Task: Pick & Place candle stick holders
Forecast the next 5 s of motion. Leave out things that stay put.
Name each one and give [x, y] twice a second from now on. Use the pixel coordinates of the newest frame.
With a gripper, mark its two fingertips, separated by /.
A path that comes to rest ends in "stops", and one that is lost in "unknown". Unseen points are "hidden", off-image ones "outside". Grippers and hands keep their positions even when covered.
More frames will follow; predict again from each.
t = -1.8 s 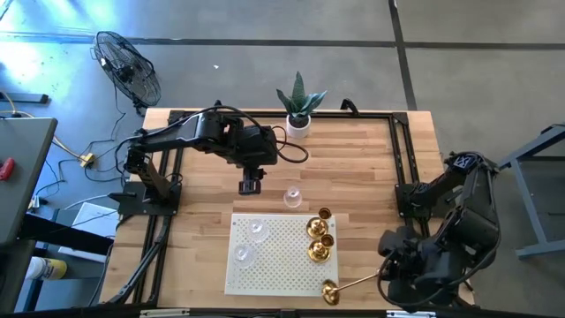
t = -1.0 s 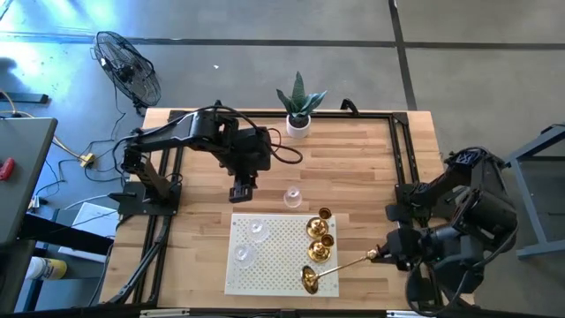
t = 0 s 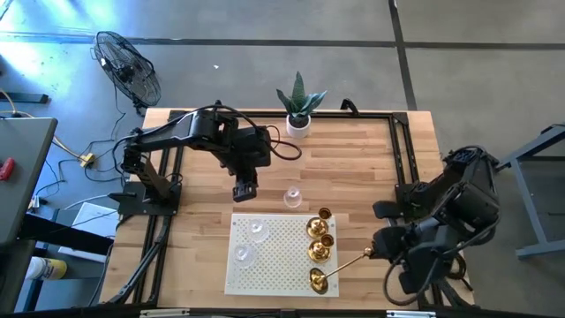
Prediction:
gold candlestick holder: [342, 268] [341, 268] [340, 269] [339, 269] [338, 270] [337, 271] [335, 273] [334, 275] stops
robot's left gripper: [256, 176]/[257, 186] [256, 176]/[257, 186] [256, 176]/[257, 186] [256, 176]/[257, 186] [256, 176]/[257, 186] [262, 192]/[262, 203] [268, 255]/[260, 269] [301, 285]/[297, 300] [324, 282]/[322, 297] [329, 284]/[327, 298] [331, 278]/[331, 292]
robot's right gripper: [369, 257]/[369, 256] [368, 258]/[367, 257] [364, 258]/[364, 257] [362, 262]/[361, 260] [357, 262]/[356, 260] [360, 264]/[360, 262] [358, 263]/[357, 262] [356, 265]/[355, 263] stops

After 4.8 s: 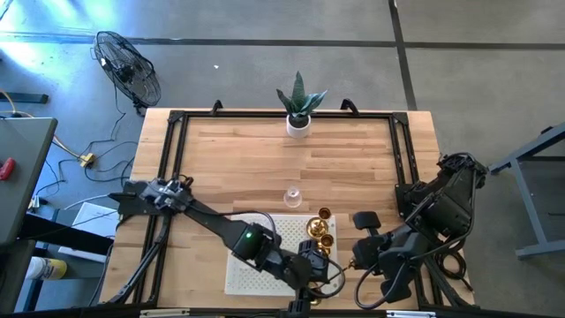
robot's left gripper: [331, 282]/[330, 295] [331, 278]/[330, 291] [328, 265]/[329, 278] [328, 277]/[328, 290] [330, 276]/[330, 289] [332, 275]/[332, 289] [332, 276]/[332, 289] [336, 275]/[336, 288] [337, 276]/[336, 289] [337, 276]/[336, 289] [336, 281]/[336, 284]

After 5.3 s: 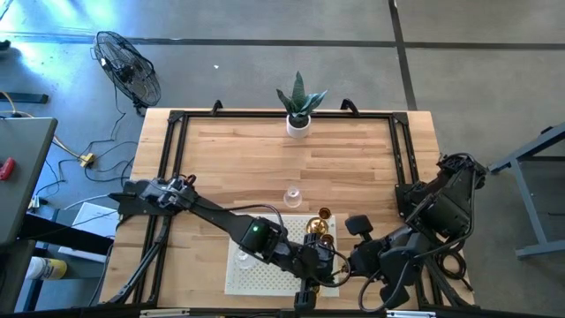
gold candlestick holder: [330, 278] [329, 278] [328, 279] [324, 279] [321, 275] [319, 271] [317, 268] [318, 268] [319, 272] stops
robot's left gripper: [334, 282]/[334, 282] [332, 282]/[332, 283] [330, 284]/[330, 285] [331, 277]/[331, 278] [335, 281]/[335, 282] [326, 273]/[327, 273] [324, 263]/[324, 264] [325, 262]/[325, 262] [327, 268]/[327, 269] [328, 273]/[329, 275] [327, 272]/[329, 275]
robot's right gripper: [349, 276]/[347, 272] [351, 279]/[349, 275] [355, 276]/[353, 272] [362, 276]/[360, 271] [365, 275]/[363, 271] [375, 282]/[373, 278] [400, 295]/[397, 291] [417, 301]/[414, 297] [421, 299]/[418, 296] stops

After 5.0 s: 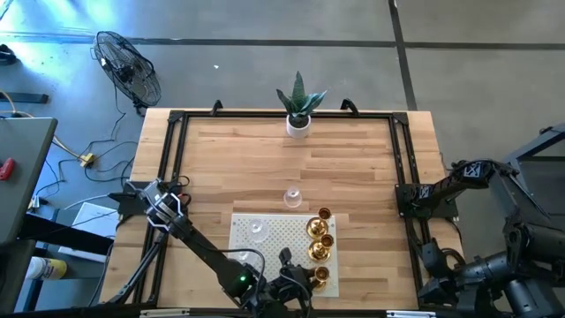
robot's left gripper: [327, 272]/[329, 275] [330, 269]/[332, 274] [330, 270]/[336, 284] [330, 268]/[335, 282] [328, 268]/[333, 283] [314, 271]/[320, 286] [307, 273]/[313, 290] [250, 231]/[261, 248] [222, 134]/[236, 146] [203, 85]/[219, 95] [206, 69]/[223, 80]
robot's right gripper: [423, 301]/[420, 297] [426, 301]/[422, 298] [426, 301]/[422, 298] [426, 301]/[422, 297] [425, 299]/[422, 296] [425, 299]/[422, 296] [425, 299]/[422, 296] [422, 297]/[418, 293] [415, 292]/[413, 287] [408, 297]/[406, 292] [405, 303]/[403, 298]

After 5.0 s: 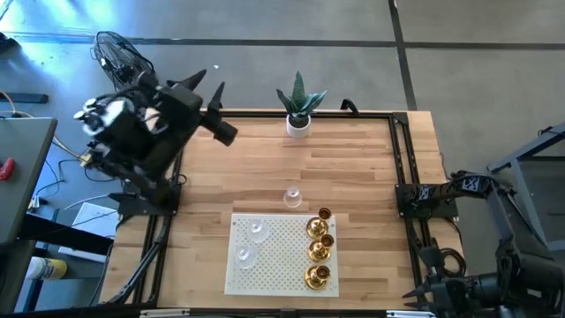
robot's left gripper: [206, 69]/[223, 80] [260, 106]/[267, 121] [258, 145]/[265, 154] [269, 162]/[273, 172] [284, 169]/[288, 178] [289, 181]/[292, 191] [290, 182]/[293, 191] [290, 182]/[293, 191] [290, 182]/[293, 191] [290, 182]/[293, 192] [290, 187]/[292, 196]

